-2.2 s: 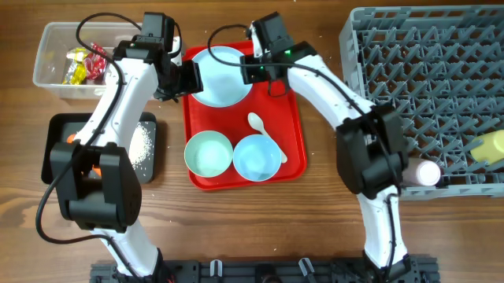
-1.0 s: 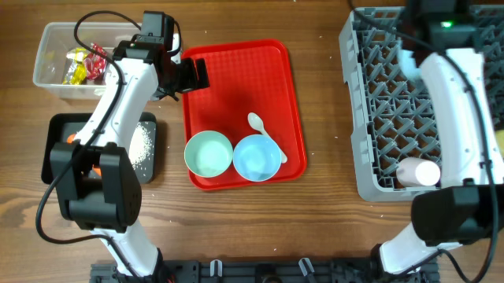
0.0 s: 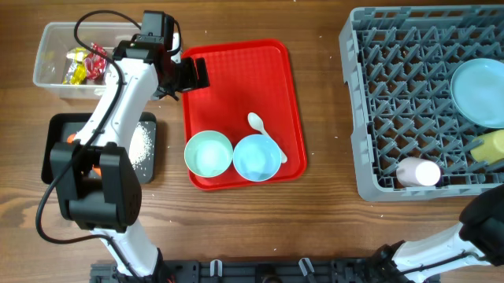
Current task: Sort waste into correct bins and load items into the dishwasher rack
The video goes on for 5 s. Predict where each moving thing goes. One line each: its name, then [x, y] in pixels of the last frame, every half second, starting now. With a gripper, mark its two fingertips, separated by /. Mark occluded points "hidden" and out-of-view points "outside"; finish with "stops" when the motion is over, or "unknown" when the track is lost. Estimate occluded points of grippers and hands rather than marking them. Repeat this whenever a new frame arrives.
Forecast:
light blue plate: [484, 93] [484, 93] [474, 71] [464, 46] [449, 52] [446, 57] stops
light blue bowl: [257, 157] [257, 157] [257, 157] [257, 157] [257, 157] [257, 157] [258, 157] [293, 113] [351, 40] [404, 29] [404, 32]
robot's right gripper: outside outside outside outside [463, 40]/outside [282, 83]/[317, 75] [274, 151]/[288, 147] [278, 152]/[278, 152] [373, 53]/[374, 53] [420, 9]/[421, 9] [416, 15]/[416, 14]

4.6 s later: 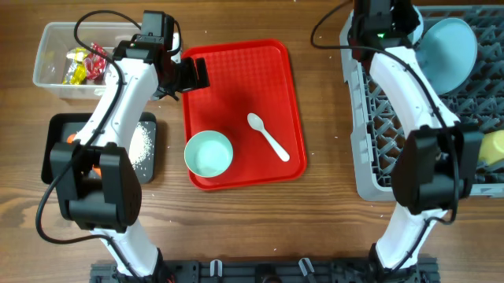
light blue bowl: [404, 29] [404, 32] [405, 35] [394, 43] [382, 51] [373, 57] [373, 57] [373, 57] hidden hidden [373, 57]
mint green bowl: [209, 153] [209, 153] [209, 153] [209, 153] [209, 153] [209, 153] [209, 153] [283, 72] [422, 79] [427, 91] [391, 96]
robot's right gripper: [415, 15]/[415, 15] [418, 14]/[418, 14] [414, 21]/[414, 20] [389, 33]/[412, 6] [352, 32]/[374, 5] [248, 128]/[273, 107] [222, 153]/[234, 155] [309, 73]/[309, 73] [431, 72]/[431, 72] [429, 77]/[430, 77] [375, 96]/[400, 66]

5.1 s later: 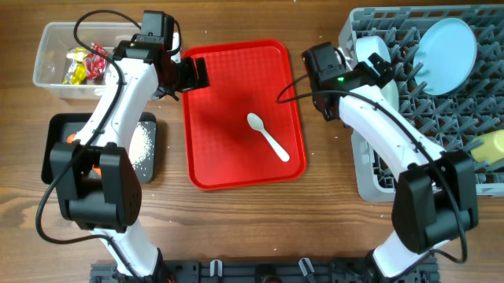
white plastic spoon: [268, 137] [268, 137] [267, 138] [306, 100] [426, 128] [439, 135] [434, 138] [437, 138] [439, 138] hidden hidden
robot's left gripper: [171, 89]/[206, 81] [171, 89]/[206, 81] [171, 89]/[206, 81] [171, 89]/[206, 81] [171, 89]/[206, 81] [171, 89]/[206, 81] [167, 72]/[205, 65] [64, 90]/[119, 84] [109, 143]/[152, 140] [122, 153]/[161, 148] [122, 153]/[161, 148]
robot's right gripper: [364, 95]/[392, 69] [256, 118]/[290, 105] [263, 142]/[270, 138] [308, 100]/[309, 100] [460, 119]/[460, 120] [496, 74]/outside [486, 86]/outside [438, 94]/[462, 128] [425, 89]/[446, 120] stops

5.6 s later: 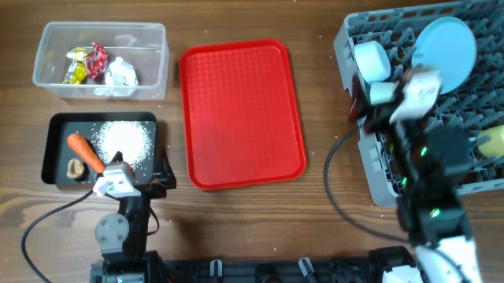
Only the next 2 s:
robot's right gripper: [357, 71]/[408, 63] [343, 149]/[383, 142] stops

